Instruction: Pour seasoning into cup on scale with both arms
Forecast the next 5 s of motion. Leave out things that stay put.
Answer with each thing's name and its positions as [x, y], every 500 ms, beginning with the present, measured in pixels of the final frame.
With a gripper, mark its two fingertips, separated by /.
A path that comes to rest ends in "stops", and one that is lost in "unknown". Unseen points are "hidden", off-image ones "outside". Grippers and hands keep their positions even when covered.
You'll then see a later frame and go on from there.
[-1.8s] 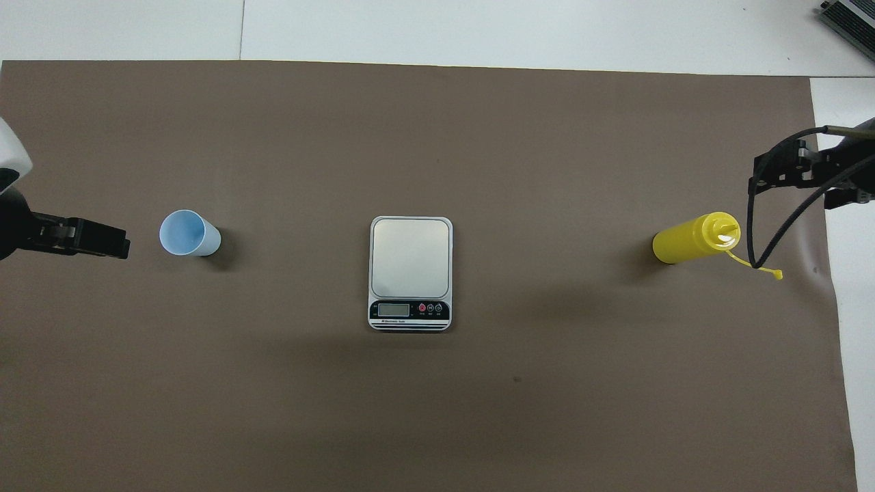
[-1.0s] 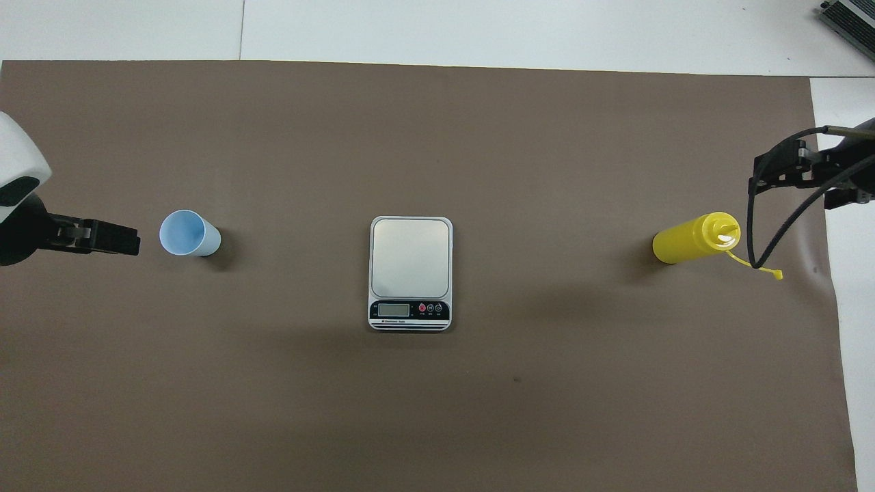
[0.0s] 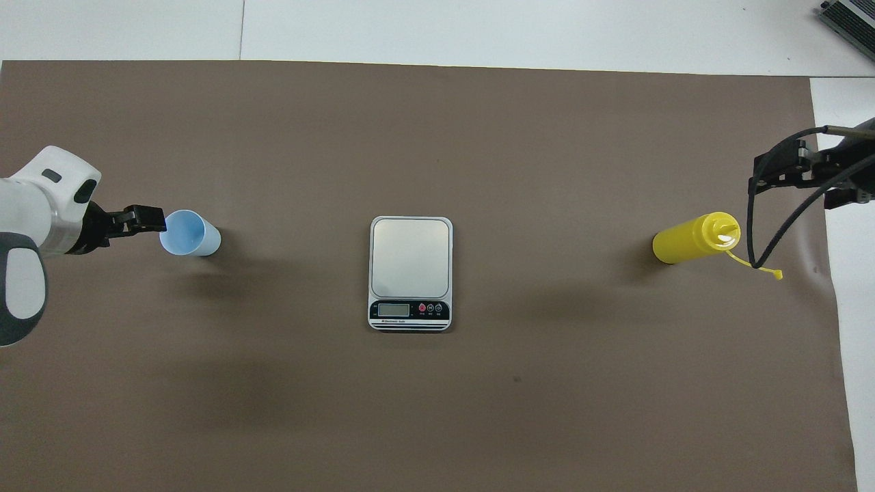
blue plastic cup: [190, 234] [190, 234] [190, 234] [180, 223] [223, 206] [332, 205] [405, 228] stops
robot's left gripper: [157, 223]/[103, 237] [175, 234]/[126, 252] [189, 240]/[156, 253] [168, 237]/[166, 237] [187, 212]/[185, 213] [317, 214]/[315, 215] [397, 237]/[395, 238] [389, 240]/[387, 241] [391, 240]/[389, 240] [395, 240]/[388, 242] [386, 215]/[341, 233]

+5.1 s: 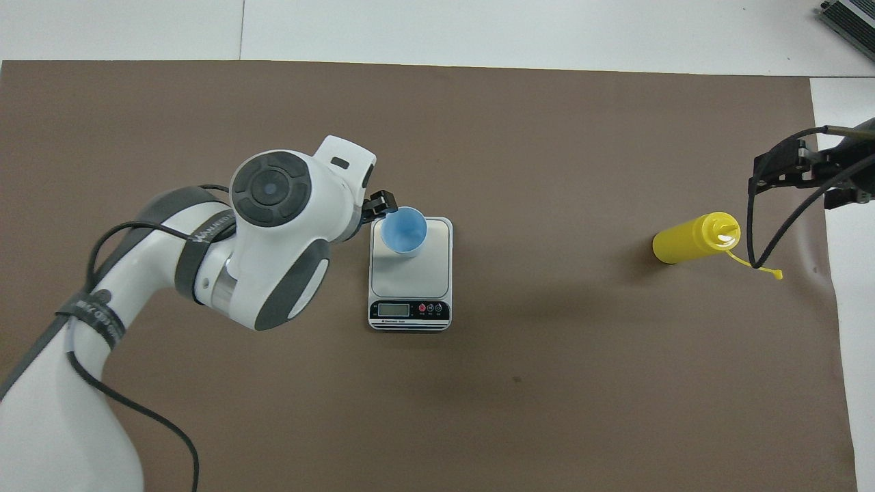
robot's left gripper: [375, 209]/[326, 229] [273, 203]/[213, 216] [171, 220]/[103, 218] [145, 232]/[69, 228] [113, 227]/[34, 227] stops

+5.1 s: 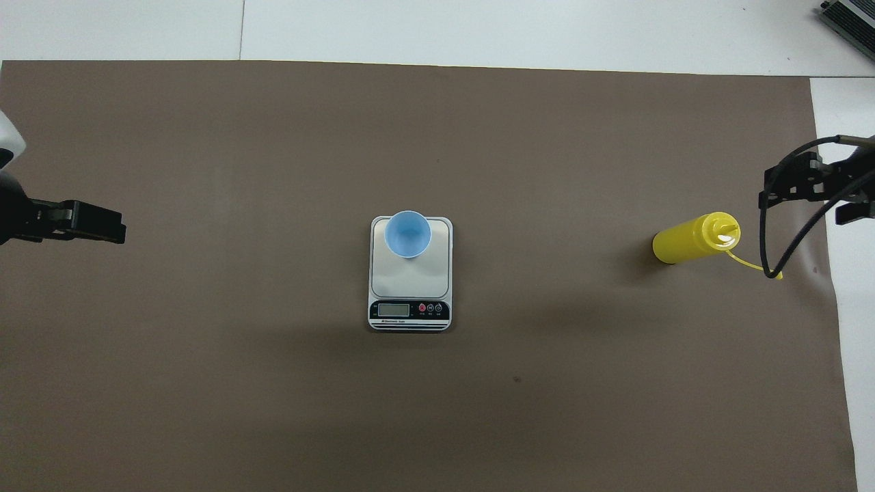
yellow squeeze bottle: [696, 238] [696, 238] [696, 238] [696, 238] [696, 238] [696, 238] [698, 242] [692, 221] [645, 183] [560, 176] [523, 178]
robot's right gripper: [839, 215]/[767, 201] [866, 209]/[798, 181] [822, 205]/[773, 170] [751, 215]/[717, 174] [734, 250]/[708, 206] [718, 256]/[697, 209] [704, 264]/[690, 223] [703, 237]/[696, 203] [646, 197]/[639, 167] [564, 191]/[557, 161] [539, 192]/[525, 165]

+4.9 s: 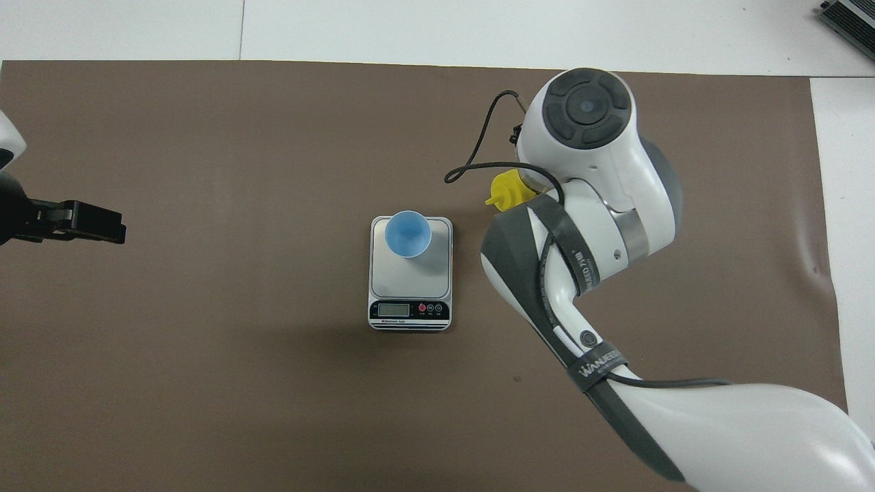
yellow squeeze bottle: [528, 182] [499, 160] [475, 164] [473, 157] [482, 164] [473, 159] [475, 154] [533, 130] [591, 131] [621, 146] [660, 172]
robot's right gripper: [542, 194]/[529, 166] [496, 182]/[481, 156] [468, 188]/[453, 161] [468, 178]/[452, 153] [480, 187]/[459, 165] [470, 178]/[448, 158] [472, 173]/[450, 153] [524, 149]/[508, 122] [586, 147]/[583, 114] [631, 163]/[631, 131] [660, 188]/[660, 158]

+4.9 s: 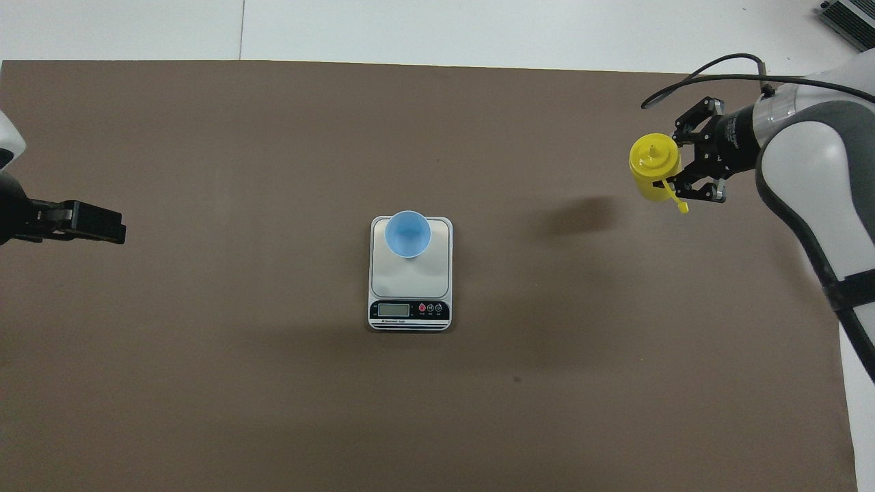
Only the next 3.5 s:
yellow squeeze bottle: [655, 167] [683, 199] [688, 224] [692, 244] stops
robot's right gripper: [657, 182]/[657, 151] [684, 215]/[683, 185] [696, 239]/[694, 211] [697, 261]/[694, 225] [737, 252]/[733, 197] [751, 245]/[718, 195] [756, 246]/[699, 217] [780, 235]/[708, 222]

